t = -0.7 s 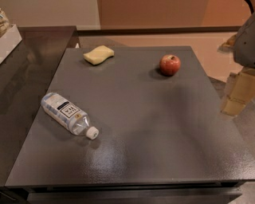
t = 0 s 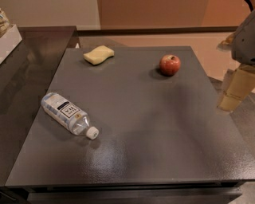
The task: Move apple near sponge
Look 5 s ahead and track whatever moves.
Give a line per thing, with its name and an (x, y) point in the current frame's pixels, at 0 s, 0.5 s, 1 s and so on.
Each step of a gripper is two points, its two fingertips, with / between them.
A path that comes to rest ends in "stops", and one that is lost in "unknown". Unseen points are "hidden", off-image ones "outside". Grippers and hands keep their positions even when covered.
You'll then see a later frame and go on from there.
red apple: (170, 65) (170, 65) (170, 65) (170, 65) (170, 65) (170, 65) (169, 66) (169, 66) (163, 55) (154, 44) (141, 41)
robot gripper with tan fingers: (223, 112)/(219, 47) (208, 98)/(207, 47) (194, 84)/(195, 48) (180, 75)/(183, 48) (169, 73)/(173, 50) (162, 72)/(167, 52) (161, 72)/(165, 57) (161, 71)/(165, 60) (156, 61)/(160, 50) (147, 50)/(151, 39) (134, 48)/(138, 37)

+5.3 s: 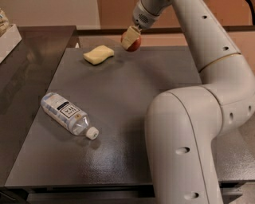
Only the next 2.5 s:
red apple: (131, 41) (127, 44) (124, 47) (124, 51) (123, 55) (122, 56)
robot gripper with tan fingers: (125, 47)/(129, 37) (121, 49)/(125, 39) (118, 53)/(122, 43) (117, 57)/(121, 47) (116, 60)/(120, 50) (115, 61)/(120, 51)

